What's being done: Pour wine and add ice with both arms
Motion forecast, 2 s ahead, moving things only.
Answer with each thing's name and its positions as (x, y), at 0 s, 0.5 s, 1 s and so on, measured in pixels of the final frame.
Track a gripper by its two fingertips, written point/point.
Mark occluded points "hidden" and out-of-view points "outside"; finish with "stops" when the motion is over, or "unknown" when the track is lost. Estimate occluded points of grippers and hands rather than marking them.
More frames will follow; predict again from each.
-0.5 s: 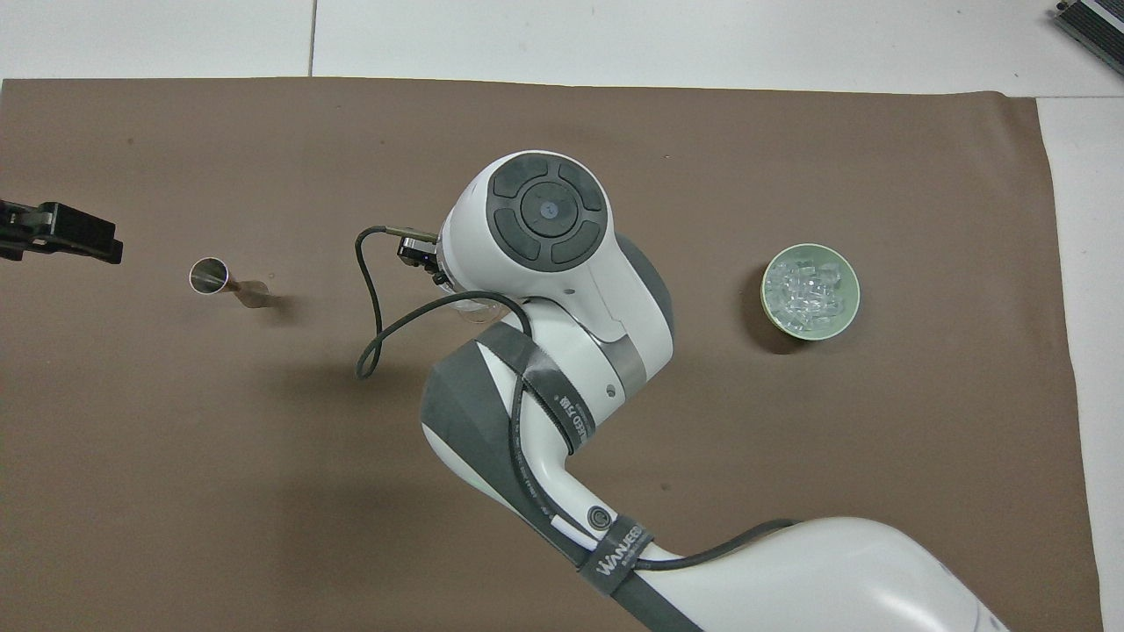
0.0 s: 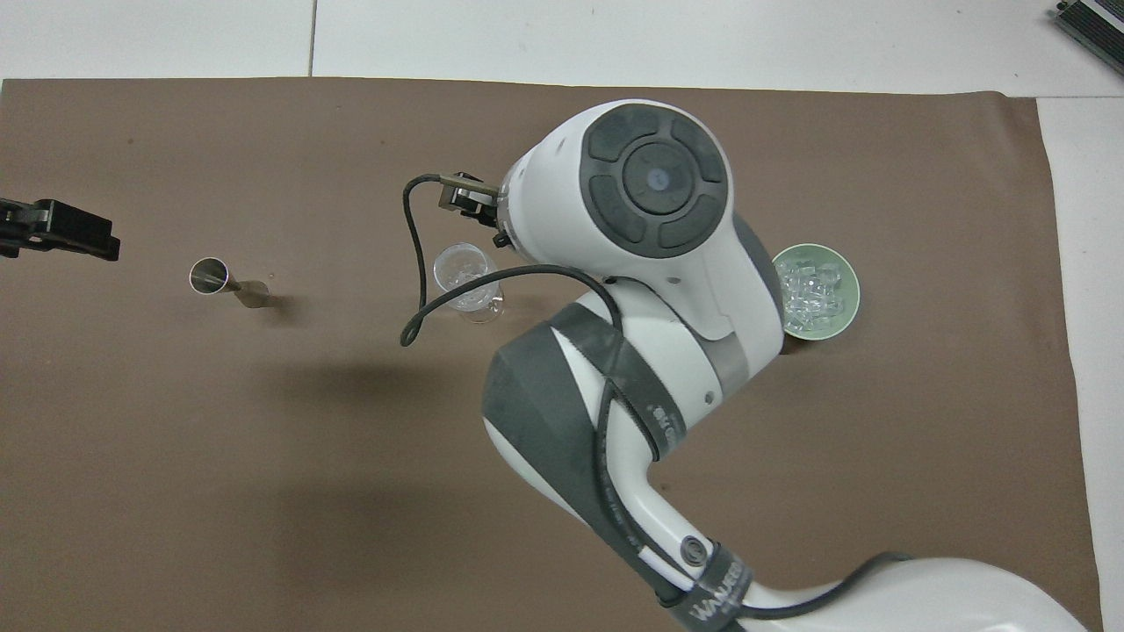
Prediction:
robot's right gripper: (554, 239)/(472, 211) (720, 233)/(635, 202) (941, 247)/(839, 231) (1014, 281)/(912, 270) (1024, 299)/(925, 286)

